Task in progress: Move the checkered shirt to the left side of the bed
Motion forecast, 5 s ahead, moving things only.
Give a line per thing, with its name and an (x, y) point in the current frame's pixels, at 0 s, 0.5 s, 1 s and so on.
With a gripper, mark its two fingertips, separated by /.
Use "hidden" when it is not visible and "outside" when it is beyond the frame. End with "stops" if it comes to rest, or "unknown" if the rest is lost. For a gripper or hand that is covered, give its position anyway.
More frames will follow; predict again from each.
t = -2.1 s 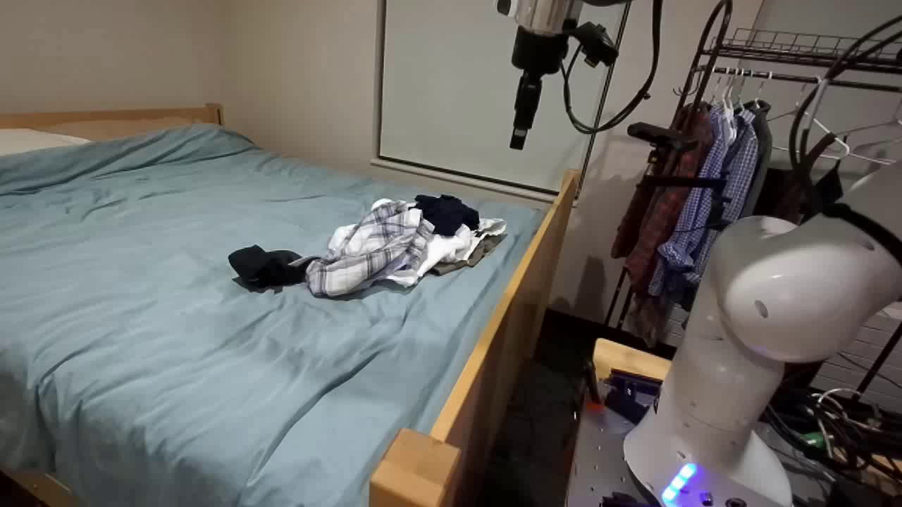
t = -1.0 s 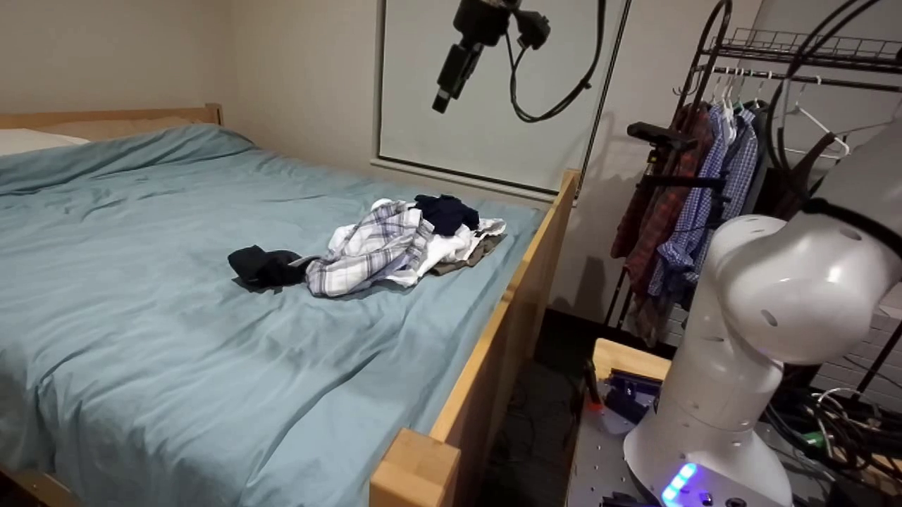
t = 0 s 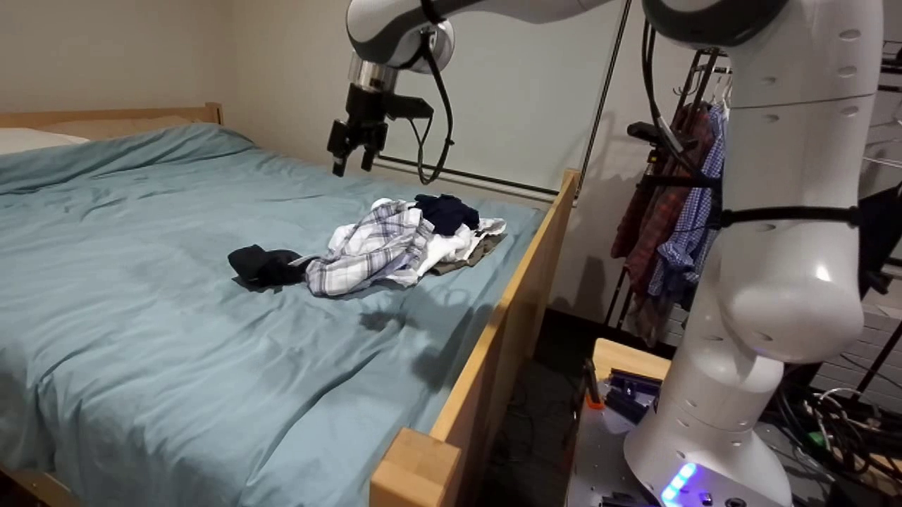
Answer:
checkered shirt: (369, 254) (369, 254) (369, 254) (369, 254) (369, 254) (369, 254) (368, 256) (367, 258) (364, 258) (355, 259) (345, 261)
gripper: (366, 170)/(340, 175) (365, 184)/(337, 190) (382, 209)/(350, 208) (401, 232)/(369, 225) (394, 223)/(361, 214) (412, 235)/(378, 235) (394, 248)/(360, 247) (386, 256)/(358, 255) (370, 252)/(358, 251) (349, 247)/(346, 247) (333, 238)/(329, 239)

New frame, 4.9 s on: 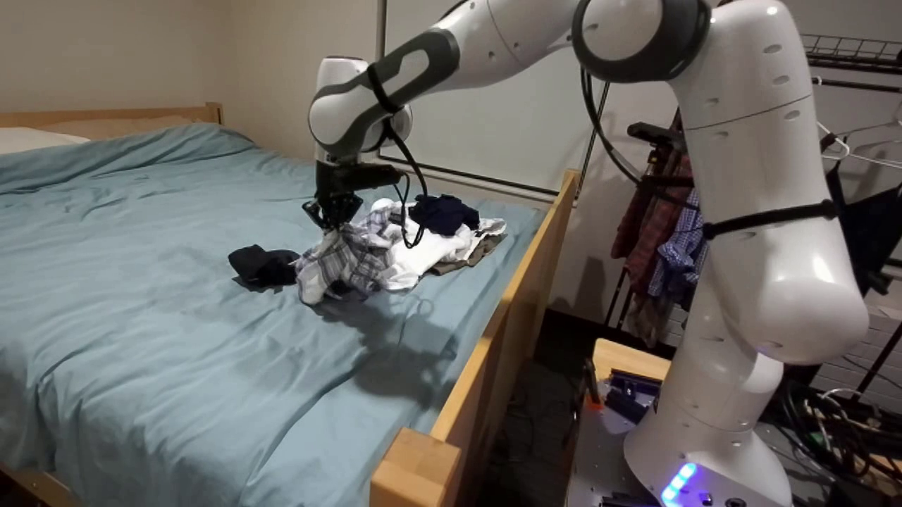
checkered shirt: (347, 259) (337, 270) (307, 283) (271, 296) (238, 304) (205, 302) (271, 279) (313, 287) (318, 292) (319, 298) (321, 303)
gripper: (334, 241)/(331, 242) (337, 217)/(334, 219) (328, 228)/(325, 230) (254, 238)/(252, 241) (212, 226)/(212, 231) (167, 208)/(168, 214) (269, 191)/(269, 195) (346, 213)/(344, 215) (349, 227)/(341, 240) (323, 231)/(309, 262) (295, 260)/(296, 295)

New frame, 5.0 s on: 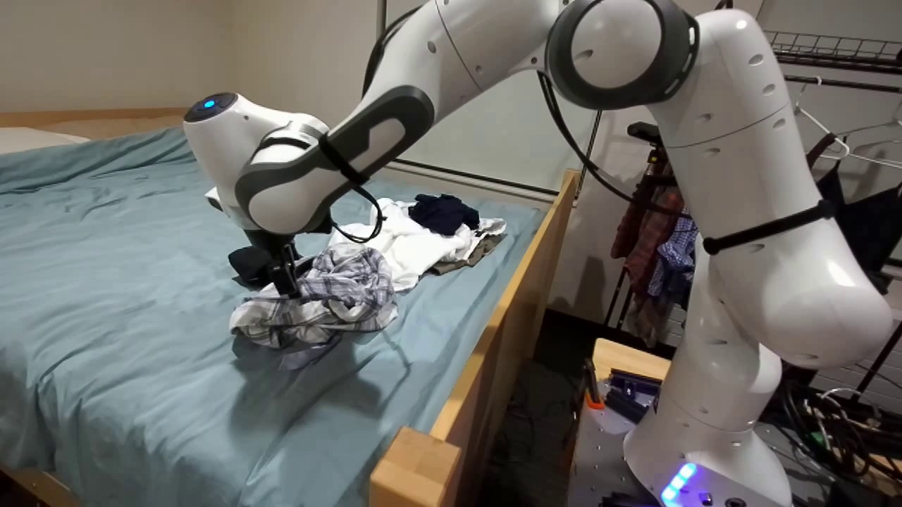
checkered shirt: (321, 303) (321, 305) (320, 305) (319, 304) (320, 303) (320, 303) (320, 304) (318, 306) (314, 306) (288, 317) (256, 332)
gripper: (295, 260)/(296, 295) (271, 278)/(281, 307) (264, 310)/(286, 332) (259, 315)/(274, 329) (239, 307)/(243, 311) (259, 299)/(265, 315) (274, 309)/(279, 328) (274, 322)/(275, 327) (264, 331)/(265, 333) (224, 338)/(227, 339) (189, 332)/(194, 333)

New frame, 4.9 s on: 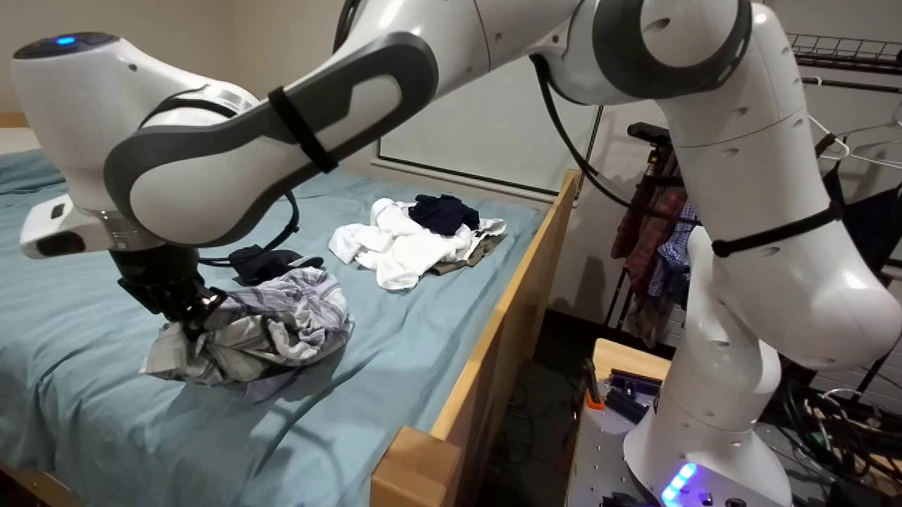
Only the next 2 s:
checkered shirt: (255, 331) (260, 336) (250, 351) stops
gripper: (192, 333)/(196, 334) (227, 315)/(238, 318) (237, 288)/(265, 300) (282, 260)/(303, 281) (357, 237)/(365, 253)

